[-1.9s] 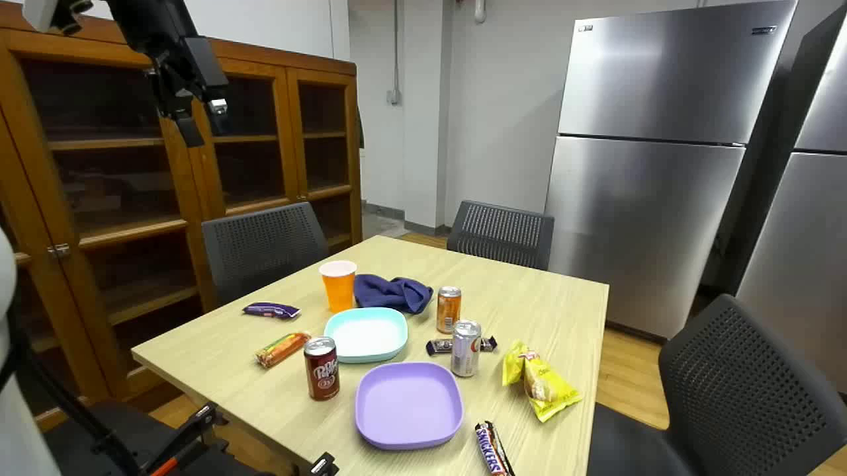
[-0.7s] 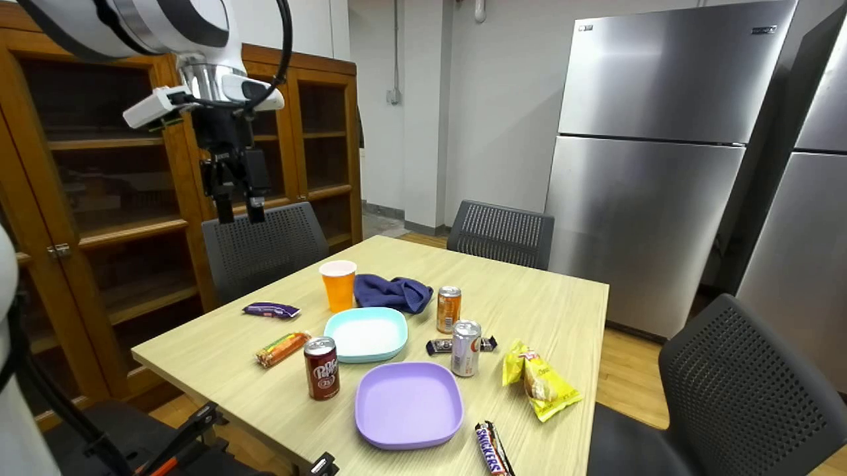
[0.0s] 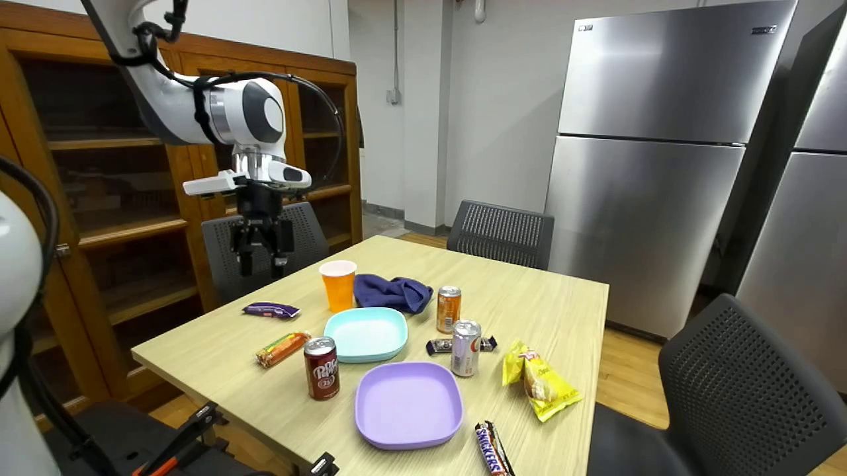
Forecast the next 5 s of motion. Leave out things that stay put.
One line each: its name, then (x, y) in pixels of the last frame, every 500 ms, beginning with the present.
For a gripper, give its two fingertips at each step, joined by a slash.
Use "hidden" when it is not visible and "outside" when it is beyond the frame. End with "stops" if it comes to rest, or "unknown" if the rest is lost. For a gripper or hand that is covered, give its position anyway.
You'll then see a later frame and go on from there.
gripper: (280, 278)/(248, 276) (277, 284)/(247, 282) (278, 283)/(247, 282) (278, 283)/(247, 282) (278, 283)/(247, 282) (282, 287)/(252, 285) (296, 304)/(265, 301) (292, 331)/(261, 328) (290, 346)/(258, 342) (292, 349)/(260, 344) (291, 352)/(266, 347)

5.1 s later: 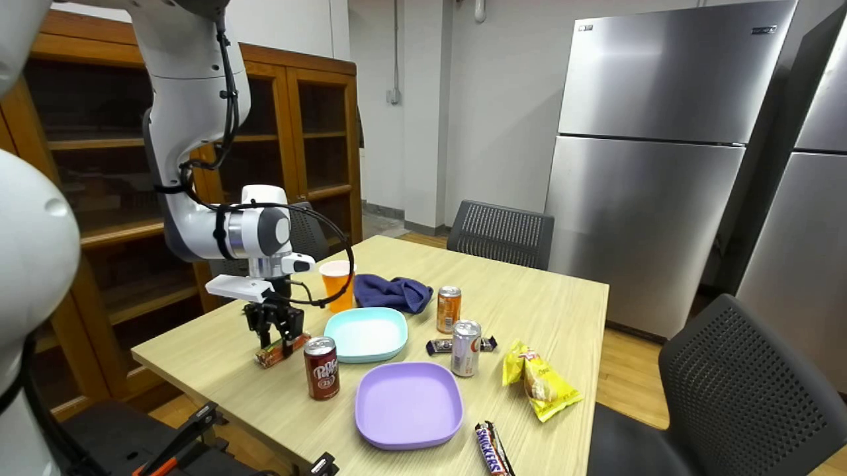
orange wrapped snack bar: (283, 349) (282, 349) (281, 332) (285, 318) (292, 308) (301, 303) (315, 304) (334, 313) (358, 330) (381, 345) (400, 360)
gripper: (290, 353)/(267, 348) (286, 353)/(271, 351) (285, 338)/(271, 335) (289, 322)/(274, 319) (296, 314)/(282, 310) (301, 309)/(288, 304) (316, 310)/(305, 304) (333, 321)/(323, 313) (356, 342)/(349, 332) (381, 354)/(374, 343) (405, 374)/(397, 362)

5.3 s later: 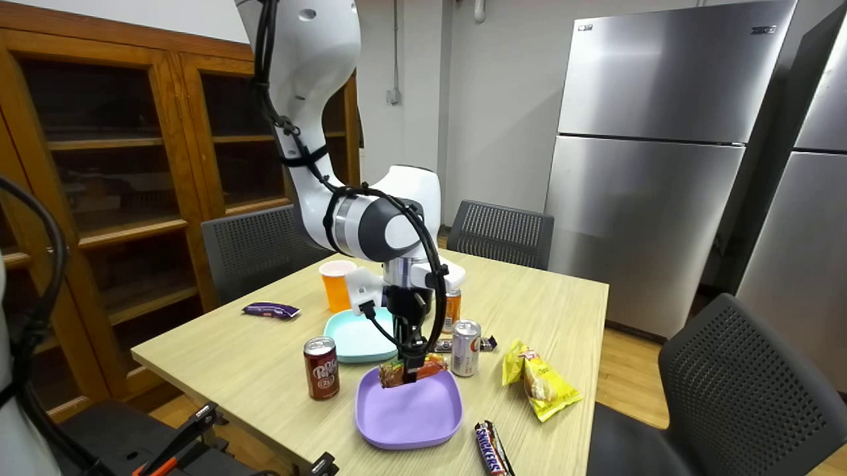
orange wrapped snack bar: (413, 370) (409, 376) (405, 382) stops
gripper: (411, 382)/(404, 369) (408, 390)/(402, 377) (409, 373)/(395, 349) (403, 357)/(384, 335) (385, 356)/(360, 339) (360, 346)/(332, 332) (362, 347)/(334, 334) (362, 347)/(334, 334) (362, 346)/(333, 333) (353, 347)/(321, 334) (341, 355)/(306, 343)

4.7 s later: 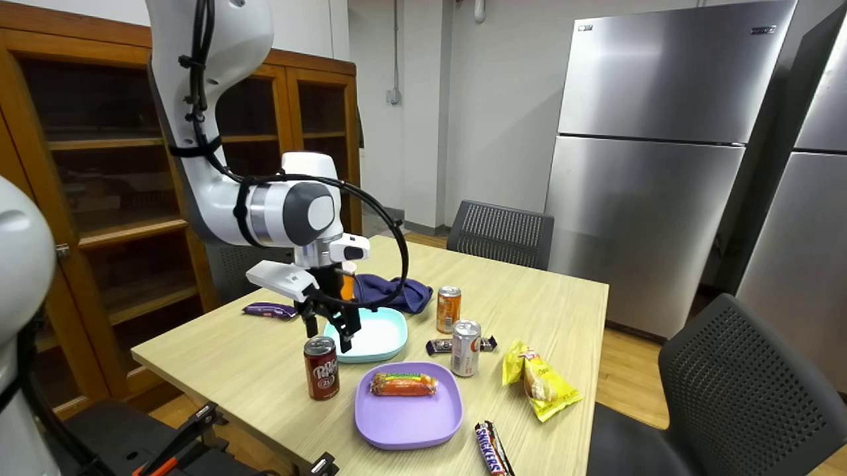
dark red Dr Pepper can: (322, 369) (322, 369) (321, 369) (320, 369) (320, 365) (326, 339) (336, 312) (342, 302) (347, 310) (340, 327) (342, 327)
gripper: (347, 349)/(314, 336) (339, 357)/(304, 345) (338, 358)/(302, 346) (332, 361)/(308, 352) (331, 359)/(307, 351) (338, 334)/(315, 325) (348, 305)/(326, 297) (354, 296)/(333, 289) (359, 304)/(337, 298) (352, 320)/(330, 314) (354, 320)/(332, 314)

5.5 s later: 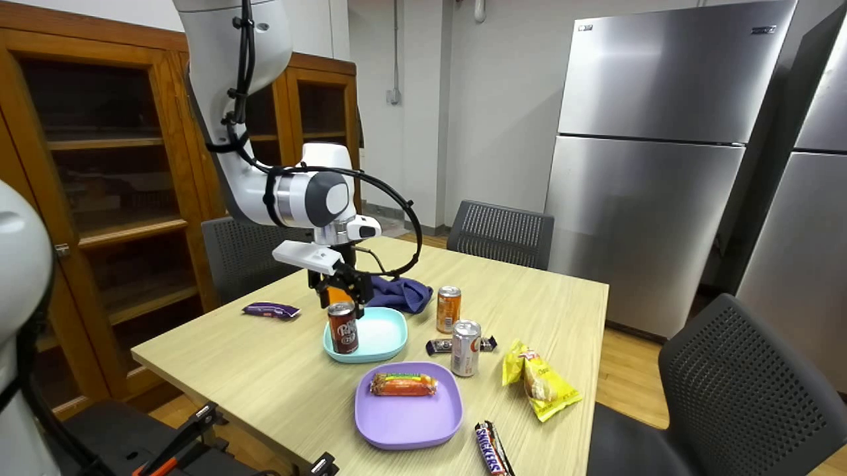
gripper: (360, 316)/(327, 308) (361, 297)/(327, 288) (384, 292)/(353, 279) (403, 297)/(373, 281) (403, 297)/(373, 281) (422, 302)/(396, 283) (456, 312)/(435, 291) (466, 324)/(450, 303) (473, 334)/(459, 313) (473, 342)/(459, 321) (475, 346)/(462, 326)

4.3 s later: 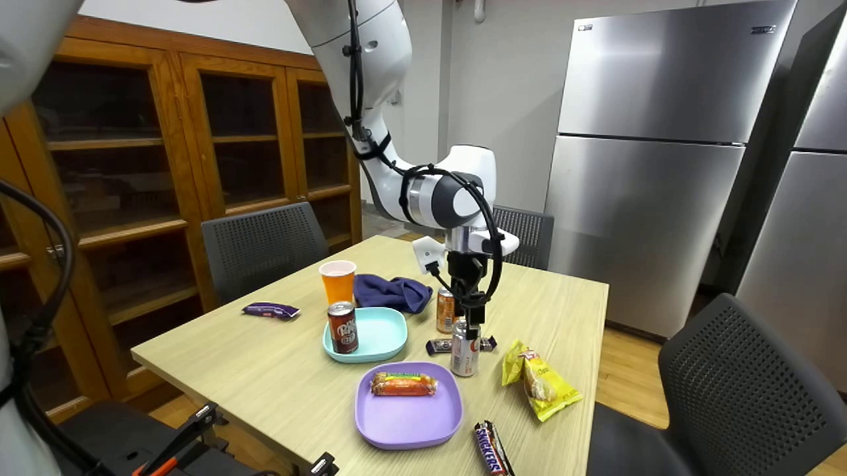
silver soda can: (466, 349) (466, 349) (466, 348) (466, 333) (450, 314) (420, 306) (398, 307) (385, 313) (380, 321) (379, 327) (380, 328)
gripper: (474, 339)/(459, 318) (474, 346)/(460, 325) (473, 345)/(464, 330) (476, 330)/(466, 316) (465, 308)/(454, 295) (427, 301)/(416, 289) (406, 301)/(395, 290) (394, 308)/(382, 297) (387, 316)/(376, 305) (388, 320)/(377, 309) (392, 312)/(376, 295)

